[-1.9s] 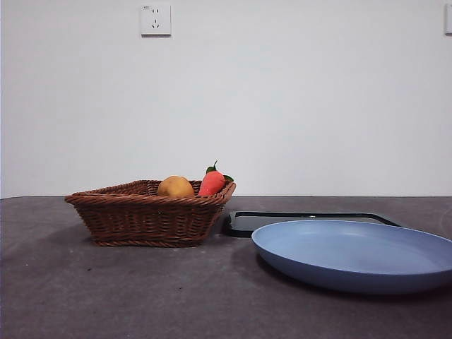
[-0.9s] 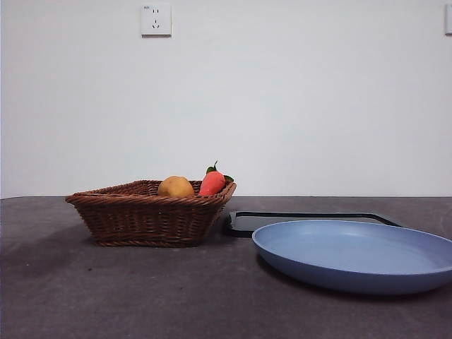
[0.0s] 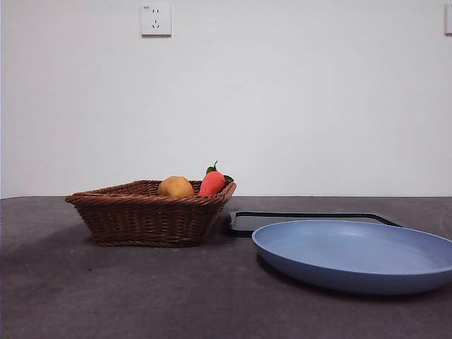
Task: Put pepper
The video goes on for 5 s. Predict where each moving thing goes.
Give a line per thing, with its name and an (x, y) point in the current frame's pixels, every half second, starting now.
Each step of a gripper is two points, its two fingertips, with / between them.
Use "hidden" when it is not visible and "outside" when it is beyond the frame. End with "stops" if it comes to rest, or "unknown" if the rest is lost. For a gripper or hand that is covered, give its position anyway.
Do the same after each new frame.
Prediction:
blue plate: (357, 256) (357, 256) (357, 256) (357, 256) (354, 256) (355, 169) (365, 87) (368, 72) stops
left gripper: outside outside outside outside outside (66, 80)/(109, 56) (126, 147)/(166, 140) (144, 195)/(182, 193) (146, 220)/(176, 218) (146, 221)/(167, 221) (149, 158)/(172, 162)
right gripper: outside (430, 149)/(451, 155) (418, 199)/(449, 206) (413, 238)/(447, 245) (416, 249)/(432, 255) (426, 160)/(434, 167) (446, 79)/(449, 86) (451, 63)/(451, 71) stops

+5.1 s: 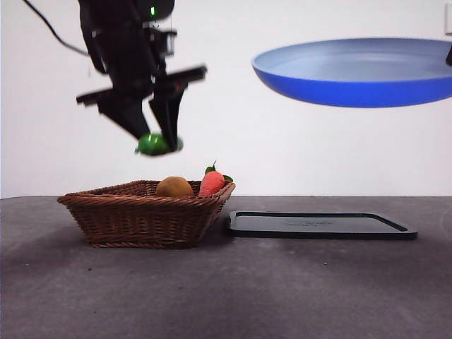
blue plate: (367, 73) (344, 169) (329, 166) (329, 166) (327, 163) (311, 173) (312, 210) (312, 215) stops
green pepper: (160, 144) (232, 76) (305, 132) (316, 155) (316, 153) (314, 168) (315, 207) (315, 211) stops
left gripper: (150, 145)/(173, 150) (216, 76)/(249, 78) (292, 132)/(325, 135) (296, 156)/(333, 157) (278, 49)/(309, 30) outside outside outside outside outside outside
right gripper: (449, 65)/(451, 73) (414, 162)/(420, 167) (399, 164)/(405, 169) (400, 162)/(406, 167) (400, 160)/(406, 165) (374, 168)/(376, 177) (368, 206)/(376, 214) (371, 169)/(393, 178) (393, 23)/(417, 37) outside outside

